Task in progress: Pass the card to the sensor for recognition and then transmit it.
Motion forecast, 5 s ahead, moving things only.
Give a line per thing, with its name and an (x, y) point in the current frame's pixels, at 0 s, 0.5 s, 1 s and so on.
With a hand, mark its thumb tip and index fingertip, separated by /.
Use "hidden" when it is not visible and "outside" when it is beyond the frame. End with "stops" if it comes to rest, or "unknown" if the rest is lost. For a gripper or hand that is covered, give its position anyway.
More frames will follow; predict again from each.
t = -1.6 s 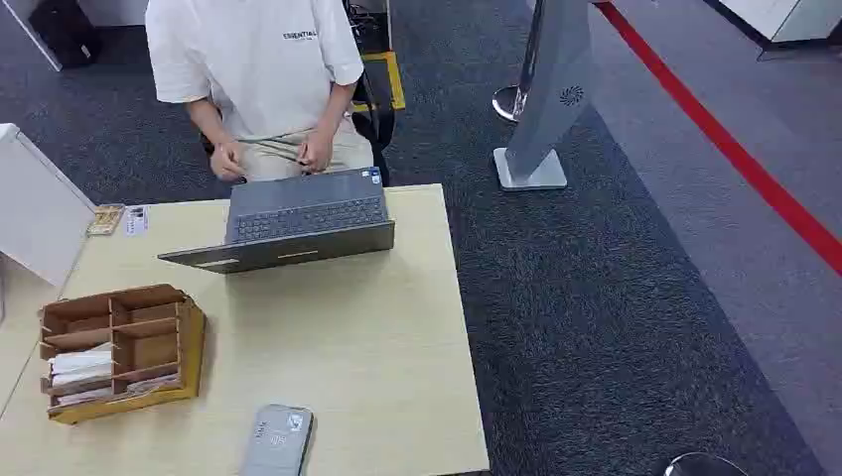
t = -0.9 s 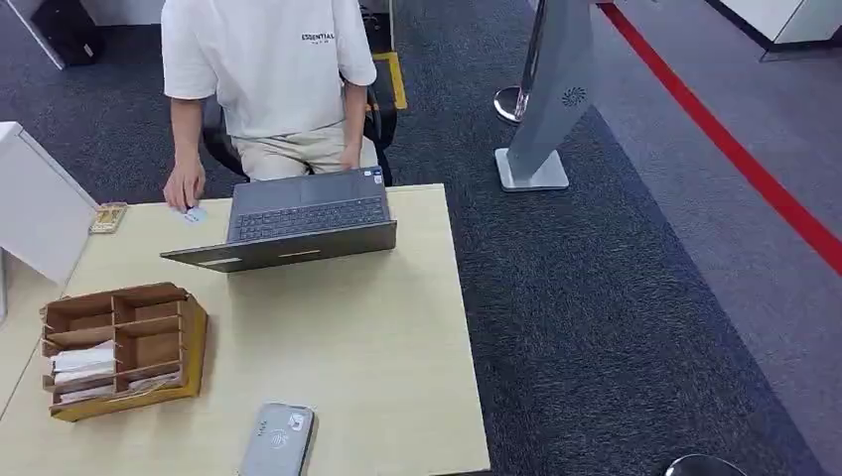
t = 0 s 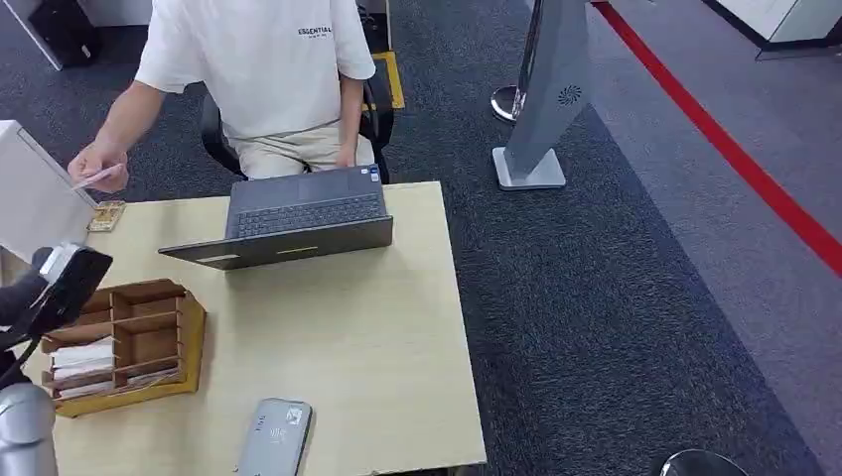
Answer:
white printed card: (97, 176) (122, 188) (129, 190) (119, 188) (127, 234) (163, 320) (224, 391) (249, 426) (222, 383) (167, 294) (112, 205)
robot hand: (45, 252)/(0, 210) (103, 225)/(49, 150) (129, 202)/(91, 140) (117, 194)/(112, 180) (123, 240)/(116, 227) (155, 331)/(147, 321) (220, 396)/(214, 386) (246, 427)/(240, 416) (220, 385)/(214, 373) (165, 299)/(160, 287) (110, 213)/(107, 201)
human hand on the left: (87, 175)/(75, 183) (110, 186)/(96, 193) (119, 186)/(104, 194) (184, 159)/(174, 169) (300, 136)/(304, 151) (313, 143)/(323, 163) (313, 145)/(318, 163) (307, 147)/(312, 164) (304, 150)/(309, 165) (303, 153)/(308, 167) (303, 157)/(308, 168)
human hand on the right: (337, 163)/(343, 174) (336, 162)/(343, 173) (335, 162)/(342, 172) (335, 161)/(342, 172) (325, 155)/(334, 169) (311, 146)/(323, 163) (310, 143)/(319, 164) (295, 137)/(312, 163) (272, 135)/(286, 164) (245, 136)/(248, 168) (217, 138)/(209, 172)

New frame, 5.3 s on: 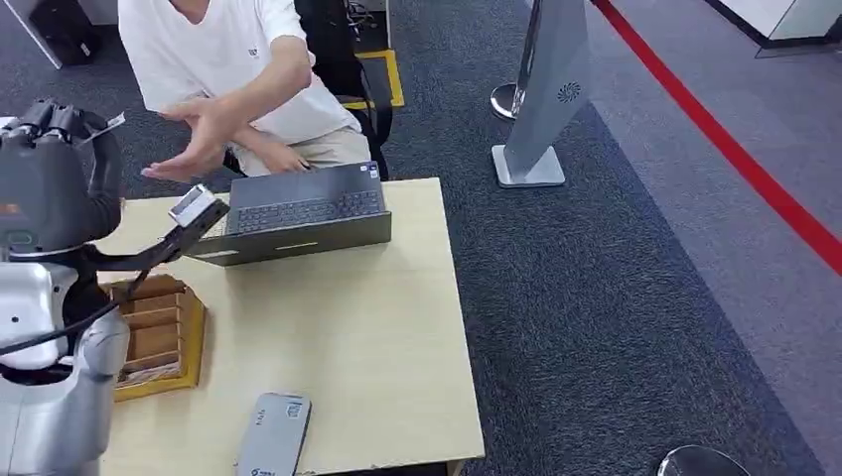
white printed card: (100, 131) (133, 125) (182, 205) (182, 210) stops
robot hand: (104, 134)/(100, 122) (135, 120)/(117, 84) (184, 201)/(91, 97) (193, 333)/(120, 247) (178, 417)/(114, 348) (130, 427)/(61, 367) (124, 414)/(62, 356) (154, 384)/(100, 325) (178, 383)/(129, 320) (171, 381)/(120, 318) (164, 380)/(112, 316)
human hand on the left: (303, 159)/(308, 170) (300, 158)/(305, 168) (300, 158)/(305, 168) (294, 155)/(304, 166) (290, 151)/(298, 164) (291, 147)/(292, 163) stops
human hand on the right: (162, 114)/(142, 172) (153, 129)/(150, 139) (182, 189)/(182, 197) (224, 154)/(225, 170) (262, 130)/(267, 153) (280, 126)/(289, 153) stops

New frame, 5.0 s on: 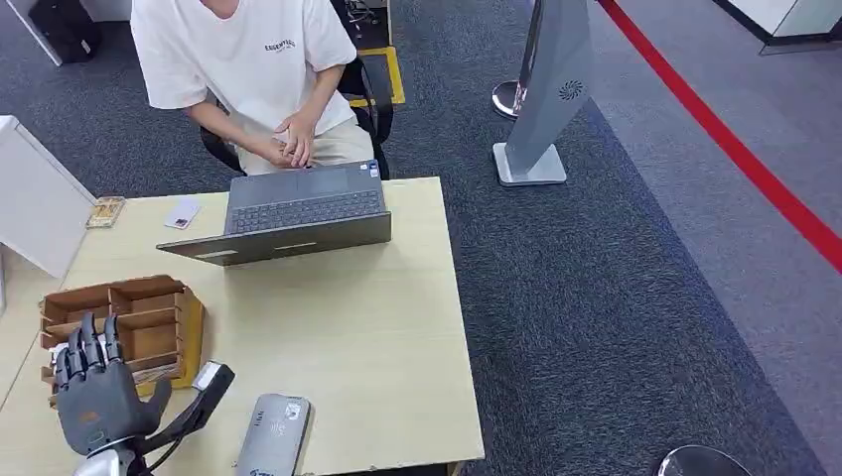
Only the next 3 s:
thin pale card: (82, 350) (82, 350) (88, 346) (122, 325) (156, 304) (173, 271) (122, 183)
robot hand: (164, 380)/(112, 316) (153, 379)/(112, 328) (146, 373)/(116, 334) (159, 346)/(139, 315) (171, 318)/(162, 296) (172, 279)/(170, 263) (122, 192)/(116, 175)
human hand on the right: (276, 129)/(286, 153) (275, 127)/(283, 151) (272, 129)/(280, 153) (263, 142)/(271, 167) (253, 155)/(261, 181) (228, 165)/(233, 187) (138, 161)/(130, 162)

